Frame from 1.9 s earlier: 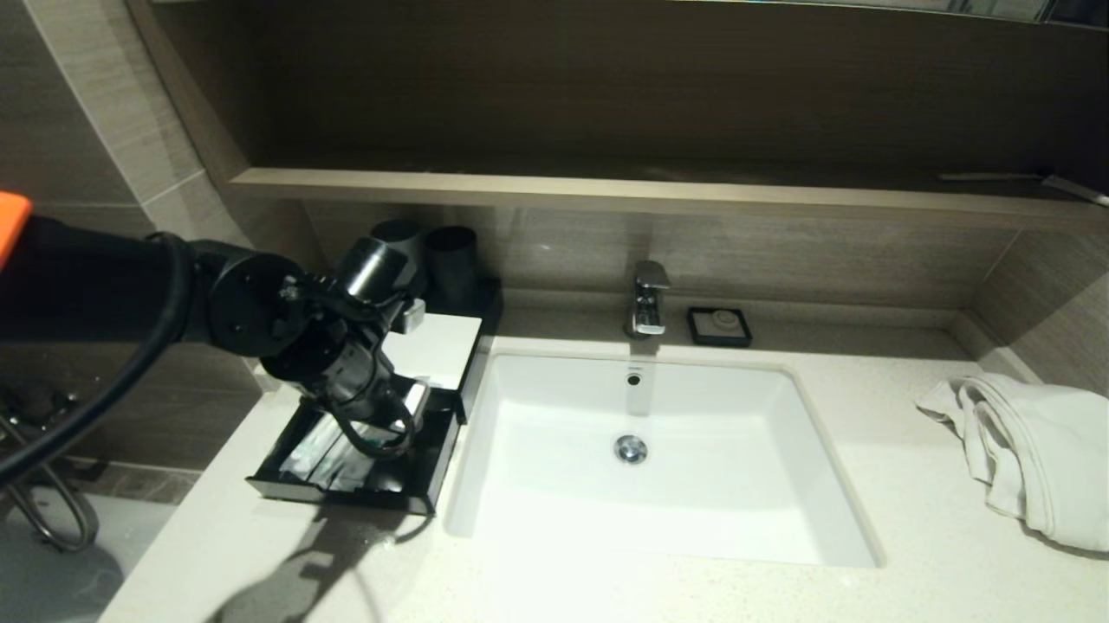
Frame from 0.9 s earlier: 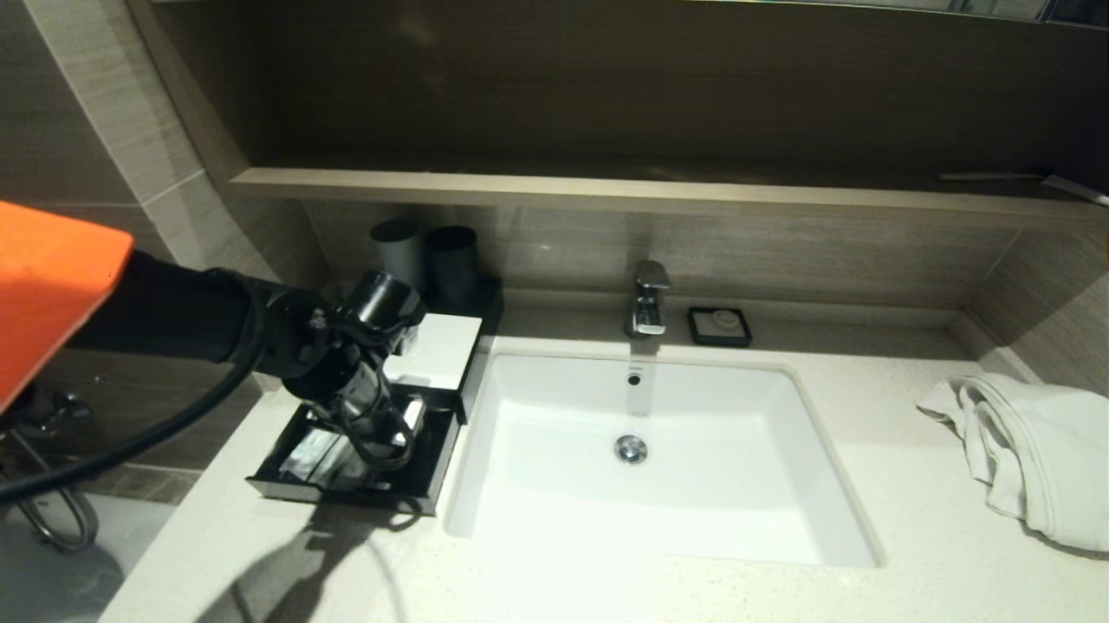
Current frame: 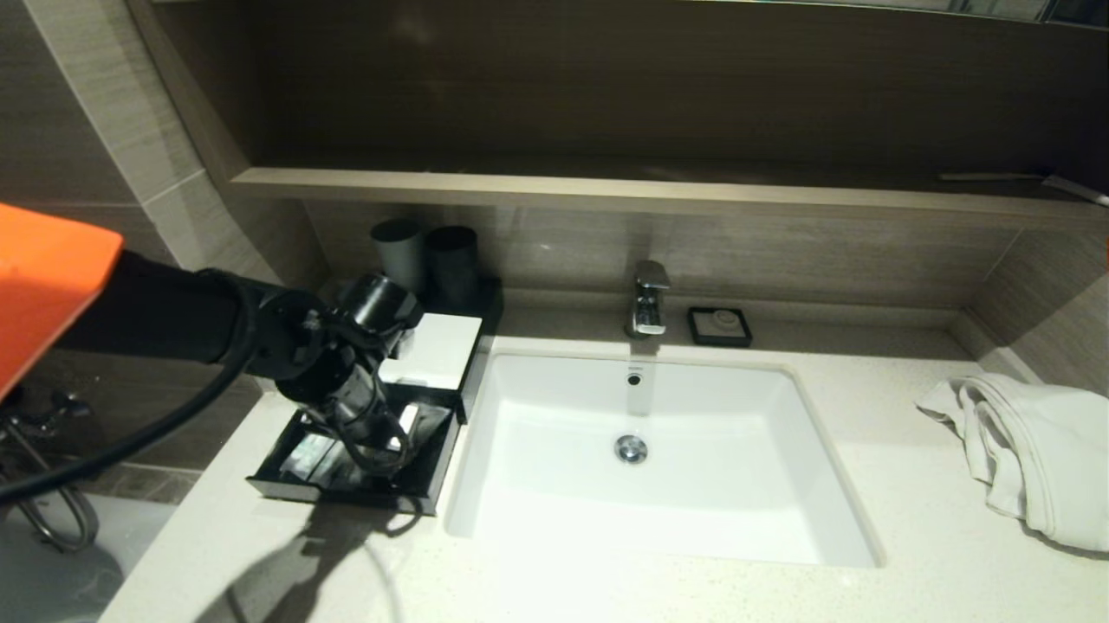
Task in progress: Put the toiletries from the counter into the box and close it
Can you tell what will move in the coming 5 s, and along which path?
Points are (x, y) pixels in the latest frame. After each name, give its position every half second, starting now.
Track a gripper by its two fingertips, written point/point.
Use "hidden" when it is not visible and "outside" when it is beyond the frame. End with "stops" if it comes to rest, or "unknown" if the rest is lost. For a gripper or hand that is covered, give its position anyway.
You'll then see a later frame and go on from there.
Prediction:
robot's left gripper: (349, 431)/(408, 447) (317, 434)/(392, 453) (296, 429)/(378, 448) (291, 418)/(377, 436) (298, 418)/(385, 439) (338, 413)/(381, 423) (371, 427)/(373, 427) (374, 437)/(376, 438) (375, 436)/(378, 437) (375, 421)/(377, 421) (382, 433)/(384, 434)

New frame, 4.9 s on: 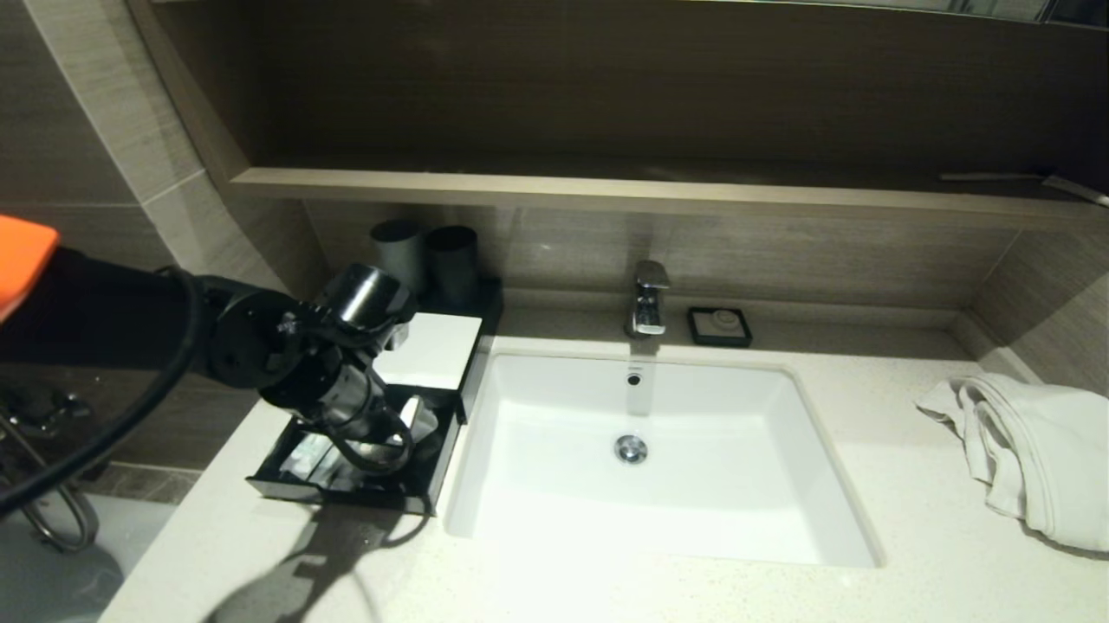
robot's left gripper: (382, 431)/(384, 432) (383, 443)/(385, 443) (386, 451)/(388, 451) (387, 457)/(389, 458) (386, 434)/(388, 434) (346, 454)/(349, 454) (306, 518)/(309, 518) (310, 531)/(312, 531) (318, 541)/(321, 541) (322, 533)/(325, 533) (338, 512)/(340, 512)

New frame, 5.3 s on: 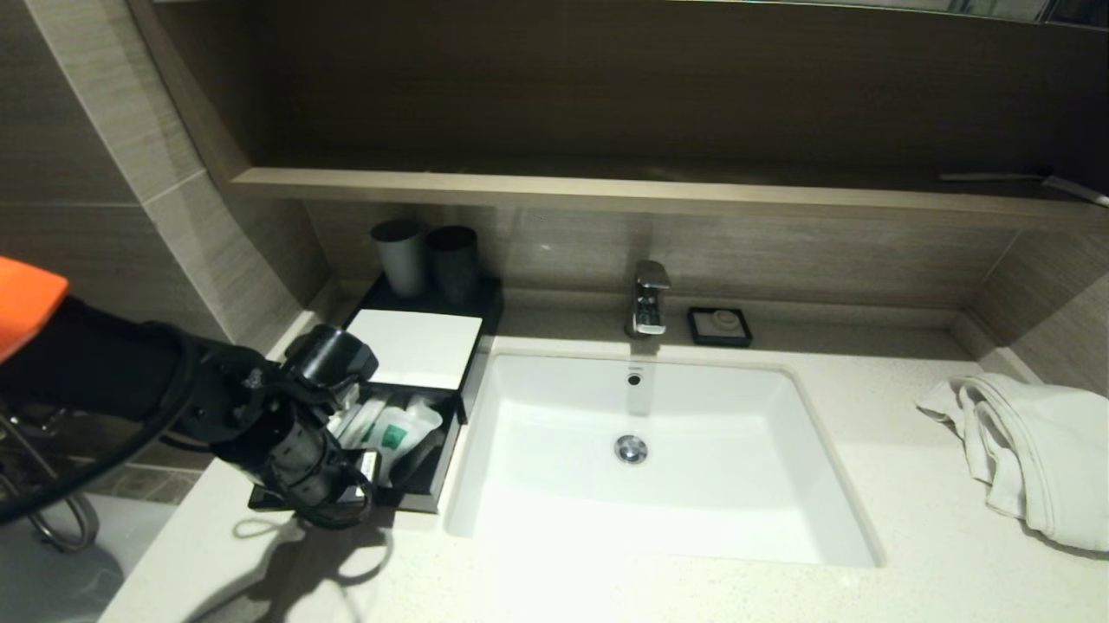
black box drawer: (364, 441) (372, 425) (380, 409) (386, 396) (392, 385) (395, 379) (399, 372) (400, 367) stops
white sachet with green label: (390, 440) (397, 423) (404, 408) hidden hidden hidden hidden hidden hidden hidden hidden
slim white toiletry packets: (336, 436) (345, 419) (353, 405) hidden hidden hidden hidden hidden hidden hidden hidden
robot's left gripper: (341, 502)/(344, 502) (349, 478)/(352, 478) (360, 465)/(363, 465) (370, 453)/(372, 453) (373, 439)/(375, 439) (374, 426)/(376, 426) (374, 419)/(376, 419) (376, 414)/(378, 414) (378, 407)/(380, 406) (376, 406)/(378, 406) (332, 438)/(335, 438)

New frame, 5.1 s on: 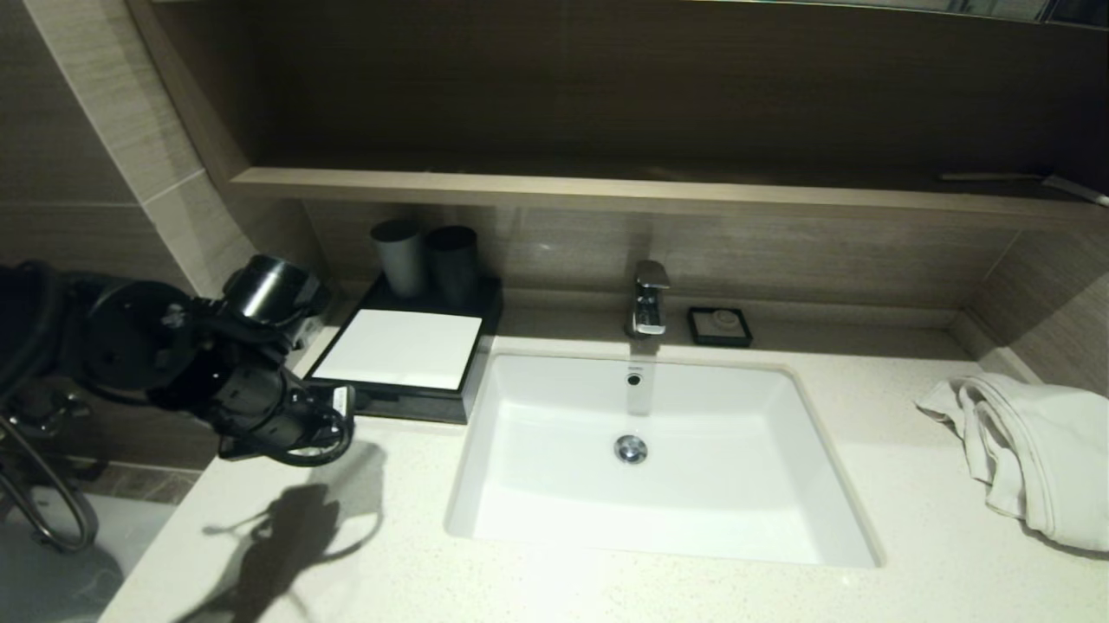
robot's left gripper: (324, 444)/(326, 443) (253, 469)/(256, 469) (177, 462)/(181, 462) (74, 485)/(78, 485) outside outside outside outside outside outside outside

